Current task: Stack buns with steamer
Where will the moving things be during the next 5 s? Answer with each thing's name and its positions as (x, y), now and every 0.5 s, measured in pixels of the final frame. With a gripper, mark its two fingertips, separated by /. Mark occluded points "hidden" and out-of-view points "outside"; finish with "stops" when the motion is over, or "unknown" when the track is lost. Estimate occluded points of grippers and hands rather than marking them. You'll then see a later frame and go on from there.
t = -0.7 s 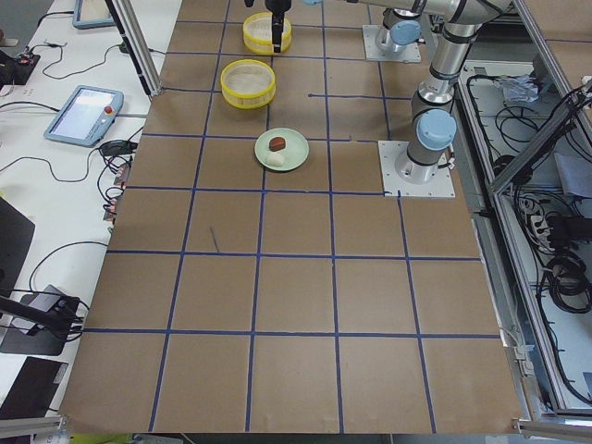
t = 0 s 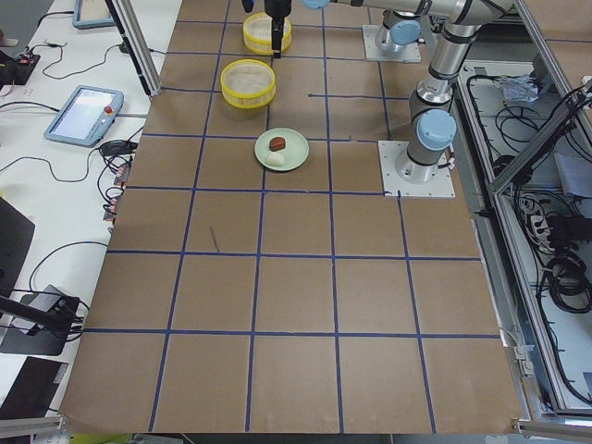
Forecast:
white bun: (275, 159) (275, 159) (275, 159) (275, 159) (275, 159) (262, 131) (246, 98) (241, 84) (241, 83) hidden hidden
left gripper: (278, 58)/(278, 50) (276, 98)/(276, 89) (275, 124)/(275, 114) (275, 141)/(275, 132) (275, 157)/(275, 150) (261, 133)/(262, 125) (245, 101)/(246, 92) (239, 88)/(241, 79) (245, 93)/(246, 83) (255, 103)/(255, 93) (264, 127)/(265, 117)

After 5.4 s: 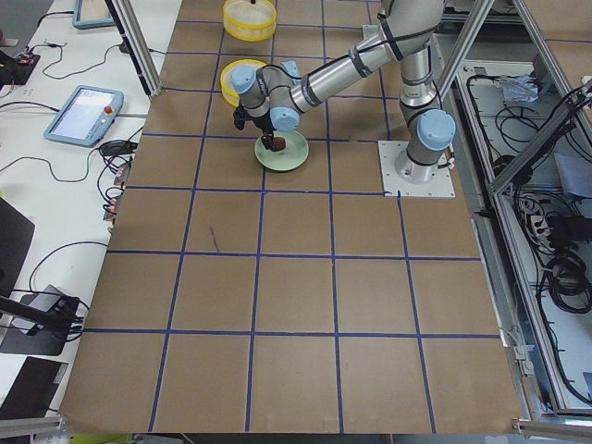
yellow steamer basket: (250, 18) (241, 37) (242, 51) (244, 65) (246, 70) stops
left gripper: (271, 150)/(273, 140) (276, 149)/(276, 140) (263, 132)/(264, 123) (248, 112)/(250, 104) (242, 100)/(244, 92) (240, 92)/(243, 83) (240, 88)/(242, 79) (238, 89)/(241, 79) (235, 91)/(238, 81) (234, 93)/(237, 83) (250, 98)/(250, 89)
right gripper: (253, 4)/(253, 0) (249, 22)/(249, 17) (251, 35)/(251, 30) (253, 47)/(253, 41) (253, 51)/(253, 45) (253, 51)/(253, 45) (253, 51)/(253, 45) (253, 50)/(253, 44) outside outside outside

